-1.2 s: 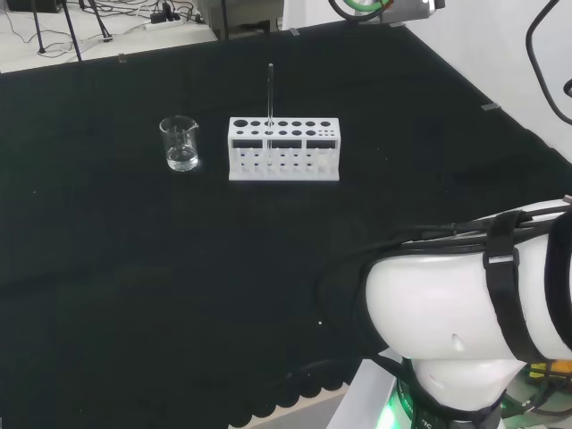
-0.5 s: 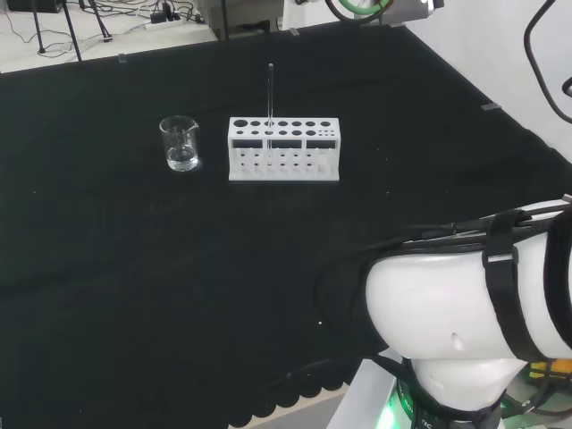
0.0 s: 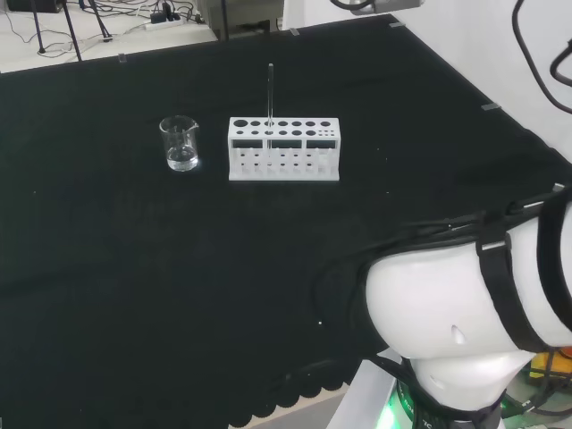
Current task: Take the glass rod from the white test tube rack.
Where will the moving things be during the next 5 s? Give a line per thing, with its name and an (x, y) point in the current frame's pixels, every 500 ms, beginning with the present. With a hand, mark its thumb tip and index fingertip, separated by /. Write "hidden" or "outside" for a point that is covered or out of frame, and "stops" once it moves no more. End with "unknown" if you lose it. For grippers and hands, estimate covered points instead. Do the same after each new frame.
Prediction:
white robot hand: outside outside outside (263, 6)/(261, 0) (264, 20)/(261, 0) (263, 30)/(258, 0) (260, 54)/(257, 20) (261, 76)/(258, 46) (264, 83)/(265, 62) (264, 86)/(265, 69) (265, 84)/(263, 69)

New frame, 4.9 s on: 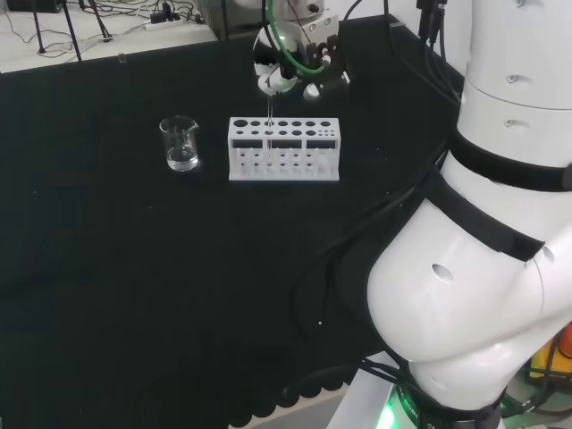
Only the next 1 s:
glass rod: (270, 115) (269, 108) (277, 69)
white robot hand: (265, 85)/(263, 71) (265, 80)/(262, 63) (266, 40)/(262, 23)

